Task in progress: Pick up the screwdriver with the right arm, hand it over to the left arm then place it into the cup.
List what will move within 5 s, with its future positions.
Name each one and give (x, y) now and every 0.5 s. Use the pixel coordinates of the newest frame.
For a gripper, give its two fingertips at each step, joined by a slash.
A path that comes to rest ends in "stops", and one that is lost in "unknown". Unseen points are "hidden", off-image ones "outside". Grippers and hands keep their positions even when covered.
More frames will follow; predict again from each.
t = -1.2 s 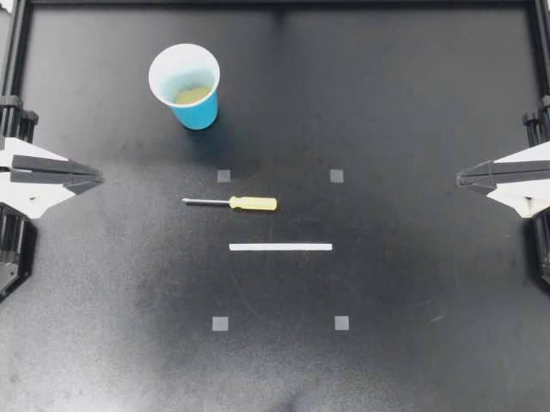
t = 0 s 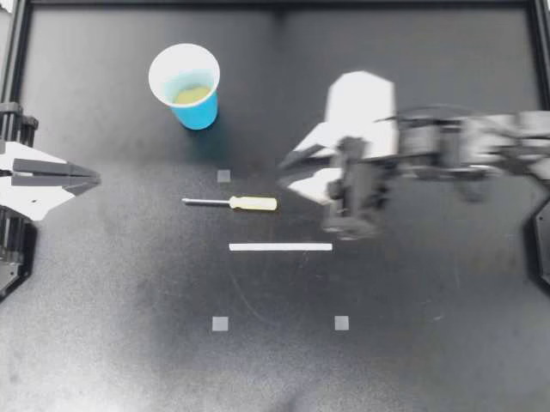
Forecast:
yellow-handled screwdriver: (232, 203) (232, 203) (232, 203) (233, 202) (235, 202) (217, 199) (211, 196) (194, 194) (194, 186) (194, 178) (189, 152)
left gripper: (100, 176)/(100, 181) (101, 178)/(101, 183) (102, 179)/(102, 184) (103, 181)/(103, 186) (105, 182)/(105, 187) (130, 168)/(129, 215) (161, 158)/(159, 205) (192, 164)/(187, 212) (189, 160)/(185, 193) (186, 156)/(183, 174) (180, 133)/(179, 138)
right gripper: (279, 165)/(278, 182) (267, 174)/(267, 194) (254, 184)/(256, 206) (246, 192)/(248, 213) (247, 197)/(248, 207) (228, 197)/(229, 209) (214, 195)/(215, 210) (198, 191)/(199, 209) (207, 181)/(207, 210) (215, 171)/(214, 211) (228, 162)/(226, 210)

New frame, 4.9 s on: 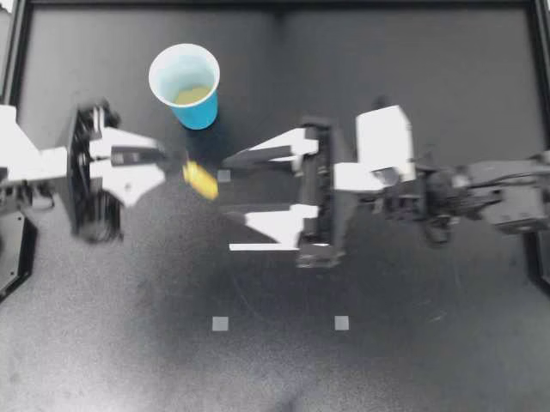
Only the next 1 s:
yellow-handled screwdriver: (193, 172) (174, 72) (186, 68)
left gripper: (183, 153)/(181, 159) (167, 51)/(168, 57) (179, 32)/(183, 39)
right gripper: (222, 163)/(220, 211) (253, 155)/(250, 204) (255, 166)/(253, 215)

